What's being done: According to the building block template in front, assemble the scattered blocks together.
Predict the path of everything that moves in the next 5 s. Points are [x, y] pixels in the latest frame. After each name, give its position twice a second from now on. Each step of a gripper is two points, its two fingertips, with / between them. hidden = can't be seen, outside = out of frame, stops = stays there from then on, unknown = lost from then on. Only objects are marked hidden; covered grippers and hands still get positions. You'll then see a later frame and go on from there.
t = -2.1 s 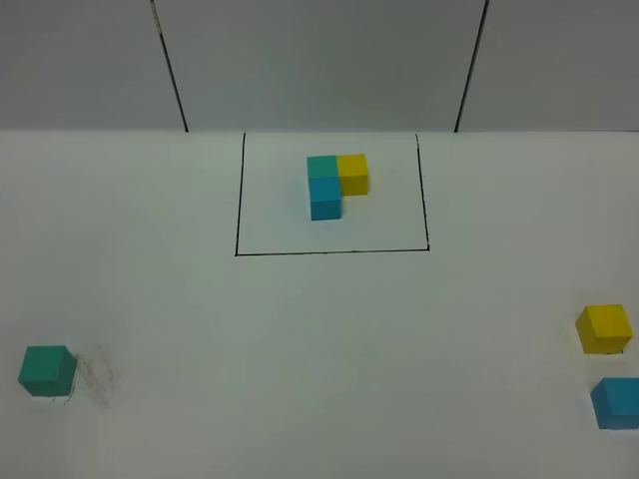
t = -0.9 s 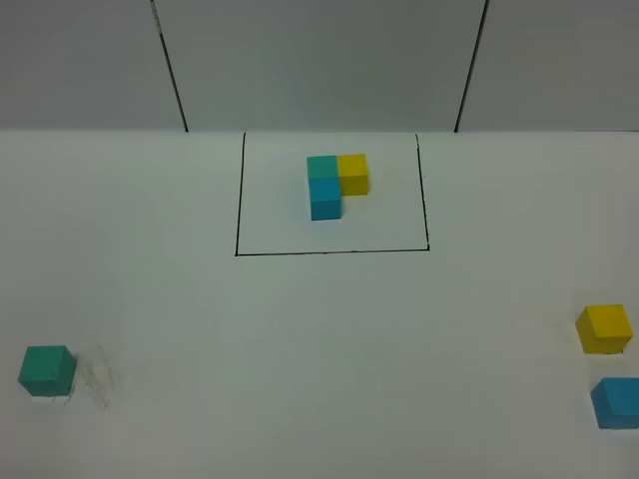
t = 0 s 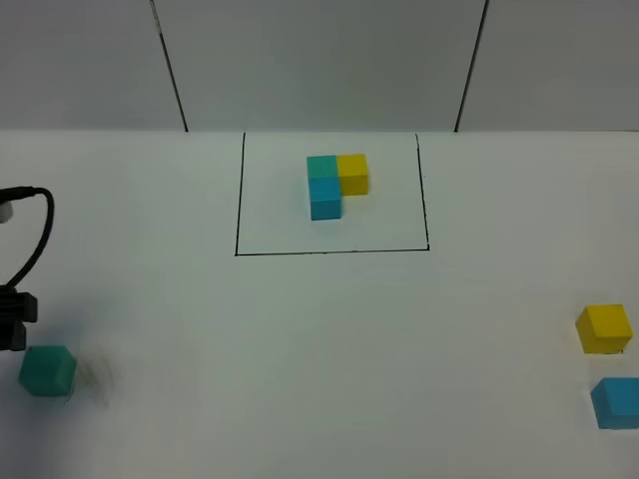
green block: [47, 371] [47, 371] [47, 371] [49, 369] [129, 320] [279, 287] [297, 321] [294, 339] stops
left gripper: [17, 346]/[0, 353] [45, 351]/[0, 359] [71, 362]/[3, 371] [74, 372]/[24, 376] [145, 330]/[110, 312] [282, 309]/[274, 268] [301, 342]/[299, 303] [301, 359]/[299, 319] [321, 287]/[327, 249] [342, 202]/[356, 169] outside

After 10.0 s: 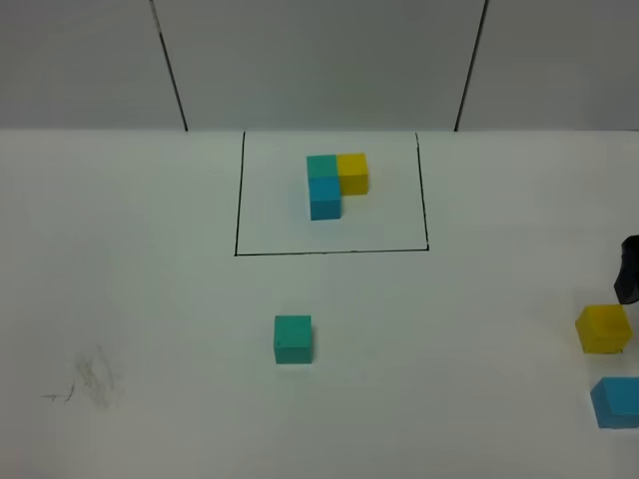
yellow block: [604, 329] [604, 329] [604, 329] [607, 329] [612, 328] [495, 304] [388, 316] [358, 328] [346, 330] [335, 332] [332, 335]
right gripper: [625, 299]/[637, 295] [597, 310]/[637, 304] [569, 320]/[637, 314] [567, 332]/[635, 322] [590, 336]/[631, 321] [489, 320]/[506, 293] [388, 336]/[389, 298] [356, 346]/[356, 310] [344, 348]/[345, 312] [333, 350]/[333, 314] [330, 353]/[330, 317]

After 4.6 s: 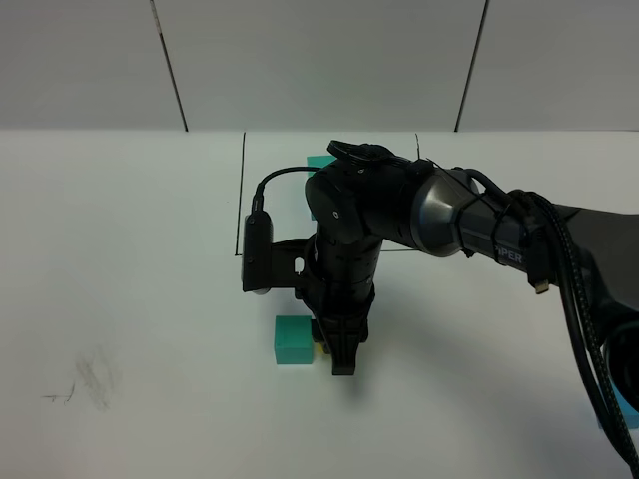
green block: [294, 339] [295, 340] [296, 340] [302, 337] [311, 330] [319, 324] stops
yellow block: [332, 332] [332, 335] [332, 338] [338, 336] [347, 331] [356, 326] stops
blue block: [619, 403] [619, 403] [619, 403] [619, 403] [619, 403] [619, 403] [619, 403] [619, 403] [619, 403] [619, 407] [620, 420]
right gripper: [330, 350]/[330, 314] [330, 354]/[330, 317] [330, 357]/[329, 320] [336, 356]/[336, 318] [345, 353]/[347, 313] [359, 350]/[365, 308] [495, 334]/[524, 312] [597, 341]/[637, 334] [601, 392]/[637, 388] [588, 412]/[637, 407] [598, 425]/[637, 418]

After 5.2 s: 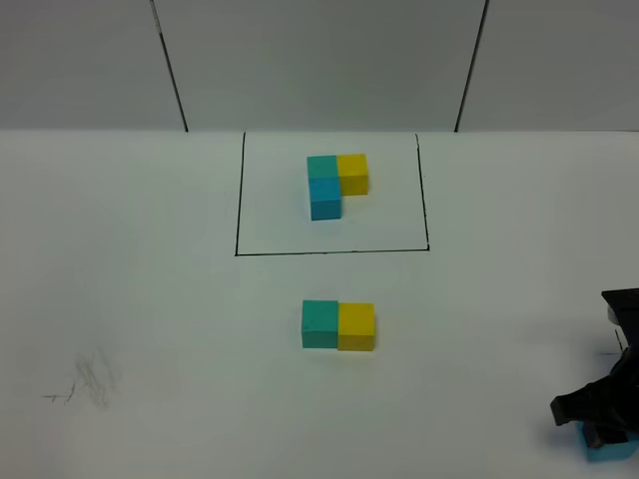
blue block: [607, 435] [488, 439] [415, 435] [344, 416] [309, 400] [313, 387] [316, 373] [317, 364] [316, 356] stops
right gripper: [590, 439]/[633, 430] [466, 444]/[513, 441] [391, 441]/[440, 441] [320, 420]/[369, 419] [285, 403]/[333, 402] [289, 390]/[336, 390] [293, 377]/[339, 377] [294, 368]/[340, 368] [294, 360]/[339, 360] [294, 360]/[339, 360] [287, 365]/[342, 362]

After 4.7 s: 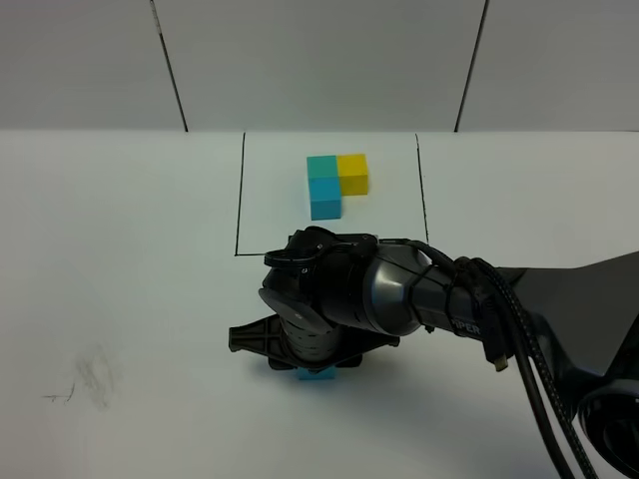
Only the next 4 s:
right gripper: [294, 360]/[339, 359] [284, 368]/[344, 364] [274, 376]/[348, 368] [259, 344]/[382, 329] [400, 217]/[566, 197] outside outside outside outside

